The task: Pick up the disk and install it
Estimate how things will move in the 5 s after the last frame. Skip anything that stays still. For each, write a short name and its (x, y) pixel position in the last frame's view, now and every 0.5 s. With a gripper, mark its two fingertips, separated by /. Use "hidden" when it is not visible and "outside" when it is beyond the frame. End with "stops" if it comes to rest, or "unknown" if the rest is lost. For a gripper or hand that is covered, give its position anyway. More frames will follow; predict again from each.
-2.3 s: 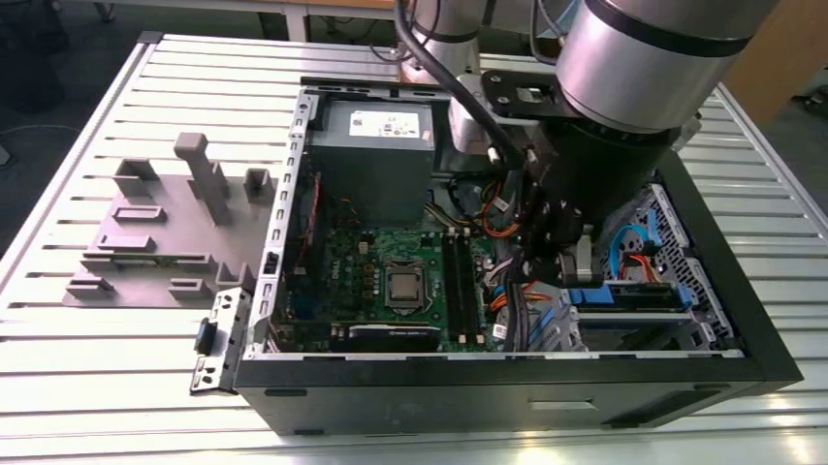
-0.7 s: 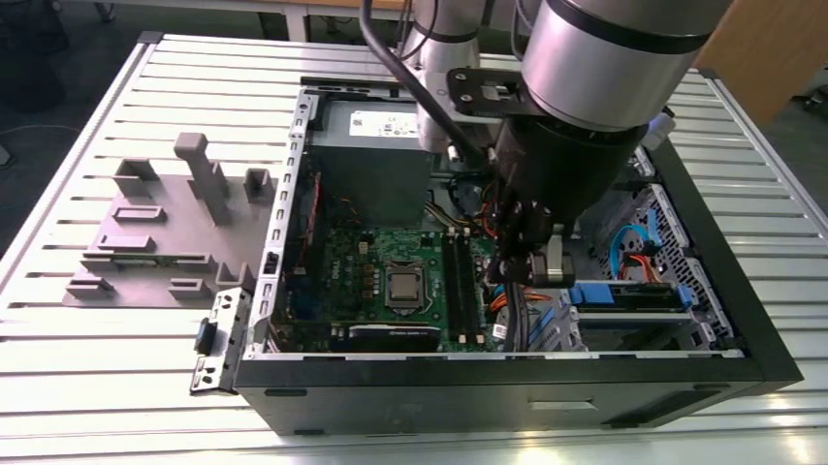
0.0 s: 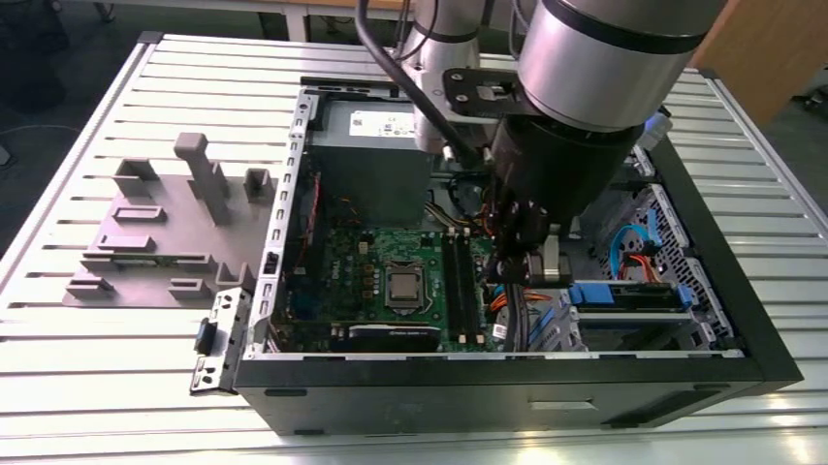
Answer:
gripper: (499, 276)/(499, 276) (514, 276)/(514, 277) (523, 277)/(523, 277) (514, 277)/(514, 277) (513, 277)/(513, 277) (513, 277)/(513, 277) (512, 273)/(513, 274) (510, 262)/(510, 262) (507, 248)/(507, 248) stops

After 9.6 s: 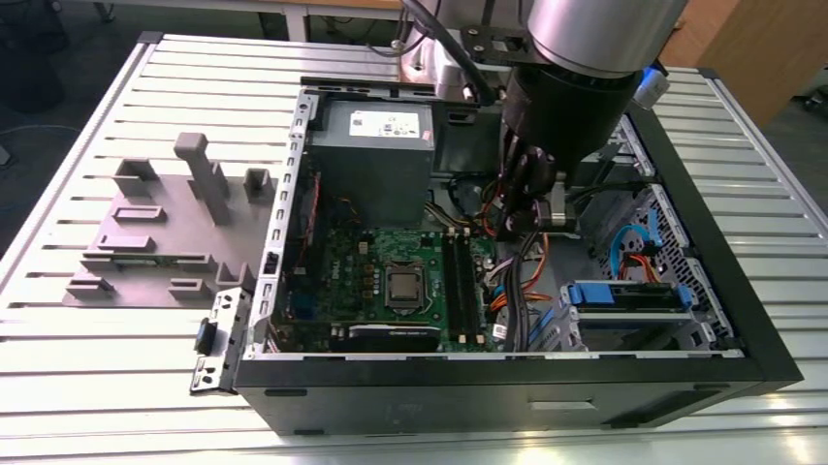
gripper: (507, 235)/(507, 236) (513, 236)/(514, 236) (520, 236)/(520, 236) (520, 236)/(521, 236) (525, 226)/(525, 227) (529, 217)/(529, 218) (538, 217)/(538, 218) (555, 217)/(555, 218) (572, 217)/(572, 218) (583, 217)/(584, 218) (588, 216)/(588, 217)

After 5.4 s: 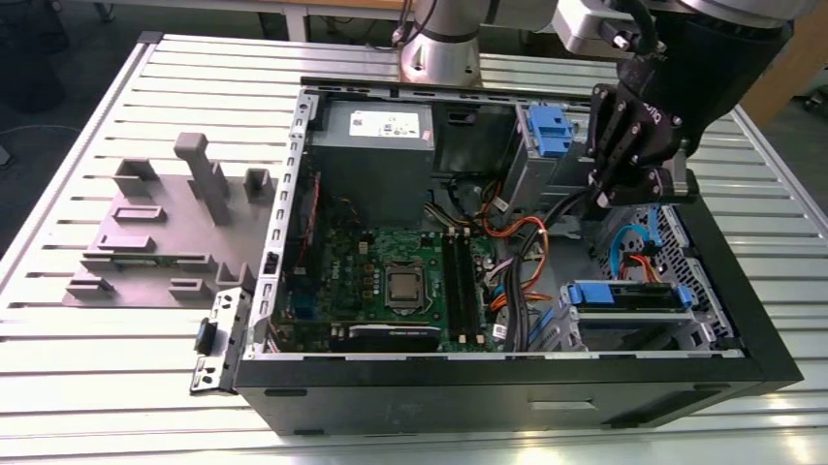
gripper: (591, 214)/(591, 214) (593, 216)/(594, 217) (596, 220)/(596, 221) (604, 222)/(604, 223) (613, 223)/(613, 224) (620, 224)/(620, 224) (625, 225)/(625, 225) (628, 227)/(628, 227) (633, 230)/(633, 230) (641, 233)/(642, 233) (649, 235)/(649, 236)

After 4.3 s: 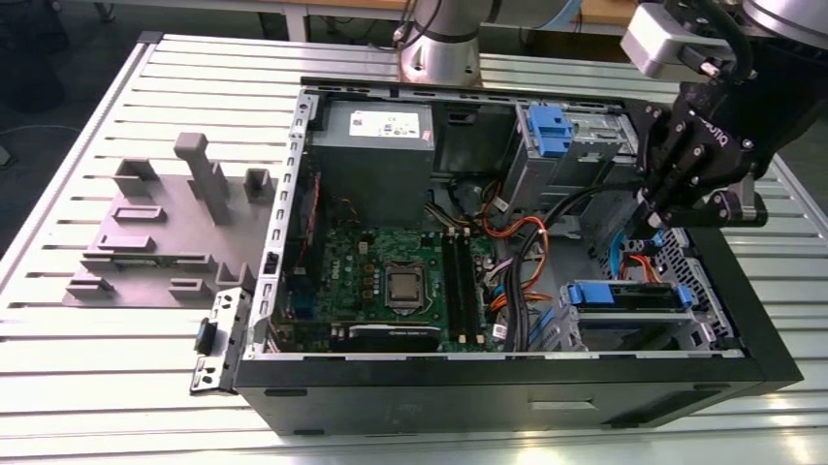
gripper: (638, 232)/(638, 232) (646, 234)/(646, 235) (652, 236)/(653, 237) (651, 230)/(659, 244) (649, 226)/(662, 250) (646, 231)/(659, 254) (642, 234)/(653, 258) (638, 235)/(649, 258) (638, 237)/(645, 253) stops

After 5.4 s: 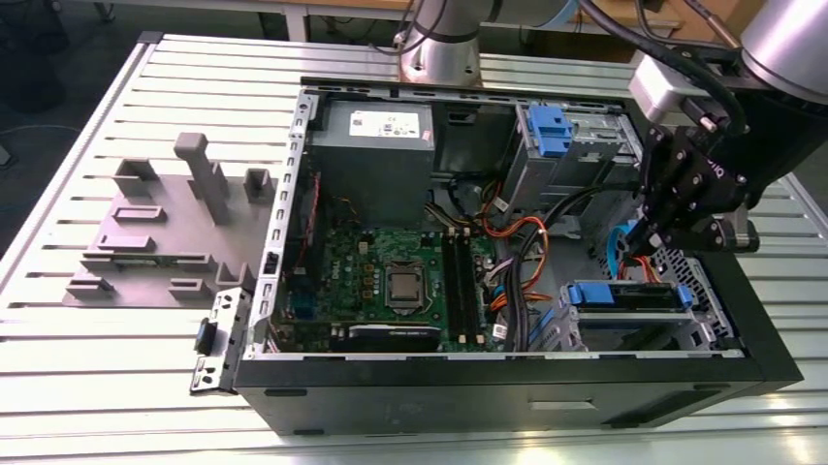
gripper: (639, 243)/(641, 249) (639, 247)/(641, 252) (640, 253)/(643, 259) (642, 259)/(645, 265) (640, 264)/(643, 270) (641, 271)/(644, 277) (641, 275)/(643, 281) stops

